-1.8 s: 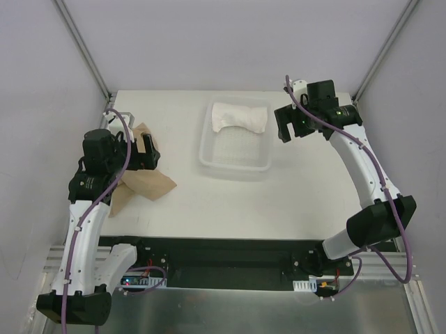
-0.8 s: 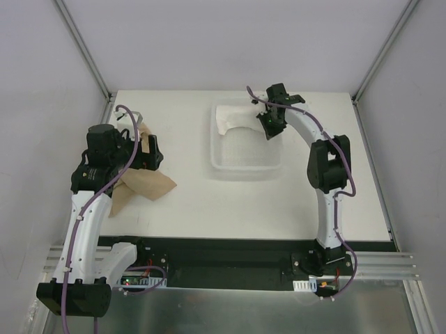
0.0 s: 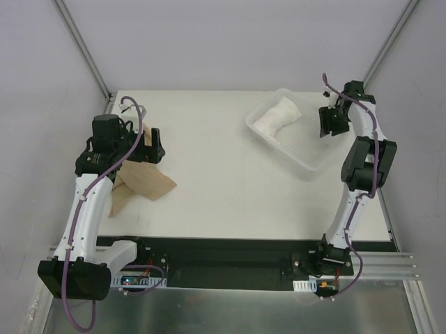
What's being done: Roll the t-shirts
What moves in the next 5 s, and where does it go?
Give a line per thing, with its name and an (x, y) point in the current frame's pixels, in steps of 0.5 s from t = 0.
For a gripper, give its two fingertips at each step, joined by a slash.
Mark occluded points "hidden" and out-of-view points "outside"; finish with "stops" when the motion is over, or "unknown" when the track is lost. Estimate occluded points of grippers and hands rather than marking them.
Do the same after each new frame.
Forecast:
white plastic basket: (298, 130) (298, 130) (299, 127) (320, 125) (345, 123) (347, 118) stops
rolled white t-shirt: (277, 117) (277, 117) (280, 112) (304, 111) (335, 110) (337, 105) (338, 102) stops
tan t-shirt: (135, 173) (135, 173) (135, 173) (135, 173) (135, 173) (135, 173) (135, 173) (137, 172) (148, 163) (160, 154) (183, 160)
robot's left gripper: (139, 147)/(164, 151) (141, 147)/(166, 151) (137, 148)/(162, 152) (137, 148)/(162, 152) (138, 147)/(163, 152) (135, 146)/(159, 153) (134, 153)/(158, 161) (133, 168)/(150, 176) (157, 185)/(165, 192) (194, 119)/(195, 120) (245, 121)/(246, 122)
robot's right gripper: (321, 136)/(331, 134) (285, 152)/(298, 143) (285, 155)/(291, 149) (298, 144)/(302, 142) (309, 133)/(312, 133) (311, 128)/(314, 128) (315, 125)/(318, 124) (296, 122)/(313, 116) (287, 148)/(304, 140) (308, 136)/(327, 132) (300, 139)/(318, 135)

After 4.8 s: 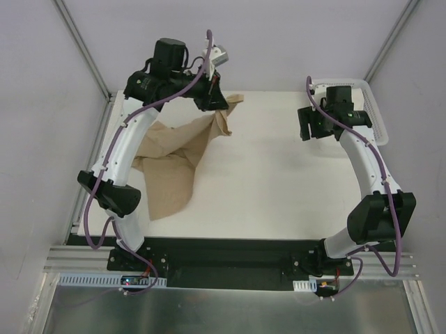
tan t-shirt: (177, 155) (197, 170) (209, 179) (210, 180) (211, 176) (208, 177) (193, 191) (193, 191) (194, 189) (195, 187) (196, 177)
robot's left gripper: (230, 105)/(230, 106) (258, 129)/(261, 135) (180, 140)/(195, 147) (159, 185)/(174, 189) (166, 188)/(167, 188) (165, 167)/(166, 167) (129, 192)/(130, 192) (137, 195)/(138, 195) (145, 170)/(146, 170) (148, 168)/(149, 168) (149, 171)/(150, 171)
robot's right gripper: (301, 135)/(319, 131) (297, 144)/(315, 140) (281, 158)/(296, 151) (271, 177)/(283, 167) (278, 171)/(279, 170) (295, 169)/(295, 169) (277, 177)/(284, 167) (258, 187)/(263, 177) (262, 175)/(262, 175) (250, 181)/(254, 171) (239, 177)/(239, 175)

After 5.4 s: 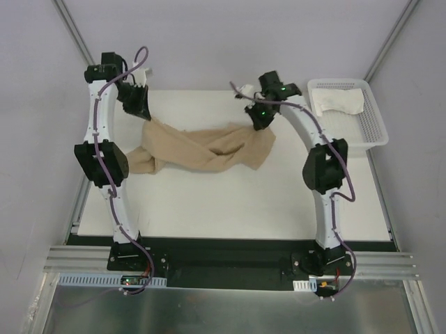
tan t-shirt: (199, 148) (224, 154) (224, 194) (224, 210) (224, 210) (224, 210) (224, 210) (224, 210) (224, 209) (224, 202) (224, 201)
robot's left gripper: (150, 118)/(150, 118) (169, 163)/(170, 164) (162, 167)/(172, 171) (156, 167)/(167, 168) (159, 161)/(167, 162) (162, 171)/(168, 171) (162, 174)/(169, 174) (161, 170)/(168, 171) (164, 165)/(165, 165) (161, 161)/(162, 162) (164, 164)/(165, 164)
robot's right gripper: (255, 130)/(255, 130) (288, 153)/(288, 153) (274, 167)/(279, 159) (241, 173)/(244, 166) (241, 169)/(243, 165) (242, 172)/(244, 168) (242, 173)/(244, 168) (242, 173)/(245, 169) (247, 173)/(247, 173) (282, 178)/(282, 178) (264, 135)/(273, 128)

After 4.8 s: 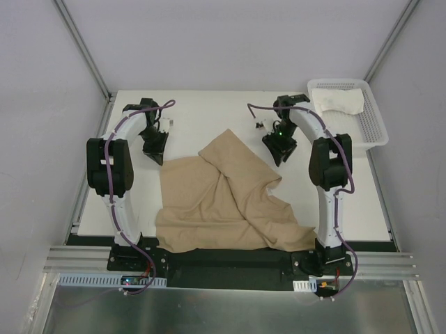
tan t-shirt: (224, 201) (224, 201) (224, 201) (224, 202) (225, 201) (226, 198) (227, 183) (233, 149) (234, 128) (239, 170) (242, 186)
robot's left gripper: (161, 164)/(162, 164) (165, 166)/(166, 166) (167, 172)/(168, 172) (169, 171)/(169, 171) (171, 171)/(171, 171) (165, 159)/(166, 159) (162, 133)/(163, 133) (150, 98)/(151, 98) (118, 100)/(119, 100) (72, 141)/(74, 142) (60, 111)/(62, 111)
robot's right gripper: (278, 166)/(283, 162) (240, 135)/(246, 126) (232, 131)/(235, 127) (227, 139)/(229, 133) (226, 140)/(226, 140) (255, 113)/(255, 113) (275, 112)/(275, 112) (309, 68)/(309, 68) (341, 70)/(341, 70) (393, 105)/(393, 105) (407, 57)/(407, 57)

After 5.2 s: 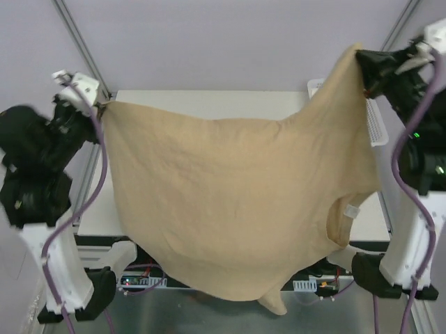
tan t-shirt: (242, 186) (229, 191) (224, 182) (220, 174) (222, 180) (216, 176) (206, 174) (212, 161) stops
robot's left gripper: (103, 103)/(105, 104) (145, 136)/(146, 136) (139, 119)/(140, 119) (139, 130)/(139, 130) (136, 143)/(137, 144) (126, 132)/(127, 133) (114, 122)/(115, 123) (119, 110)/(120, 110) (120, 113)/(121, 114) (130, 110)/(131, 110) (136, 104)/(136, 104)
robot's right gripper: (355, 51)/(355, 51) (278, 102)/(278, 102) (270, 99)/(270, 99) (279, 99)/(279, 99) (287, 112)/(287, 112) (281, 108)/(281, 108) (262, 107)/(262, 107) (300, 87)/(300, 87) (303, 89)/(303, 89) (292, 85)/(292, 85) (280, 93)/(280, 93)

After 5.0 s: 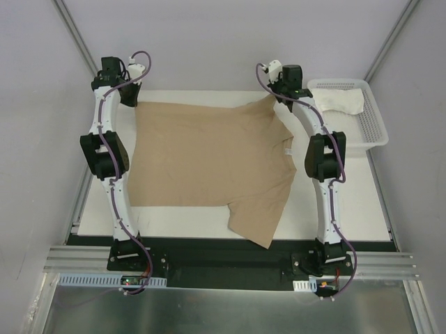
tan t-shirt: (214, 159) (214, 161) (214, 161) (214, 162) (213, 161) (213, 163) (213, 167) (214, 172) (214, 177) stops
robot's left gripper: (135, 104)/(136, 104) (139, 113)/(140, 113) (135, 110)/(136, 110) (133, 111)/(133, 112) (129, 104)/(130, 105) (130, 111)/(131, 112) (127, 122)/(128, 123) (130, 141)/(131, 142) (131, 148)/(132, 149) (126, 152)/(130, 156) (121, 125)/(130, 130)
robot's right gripper: (279, 92)/(279, 92) (277, 96)/(277, 96) (282, 100)/(282, 100) (283, 107)/(283, 107) (284, 101)/(284, 101) (285, 105)/(285, 105) (288, 123)/(288, 123) (285, 145)/(285, 145) (283, 154)/(283, 154) (283, 164)/(283, 164) (286, 127)/(293, 125)

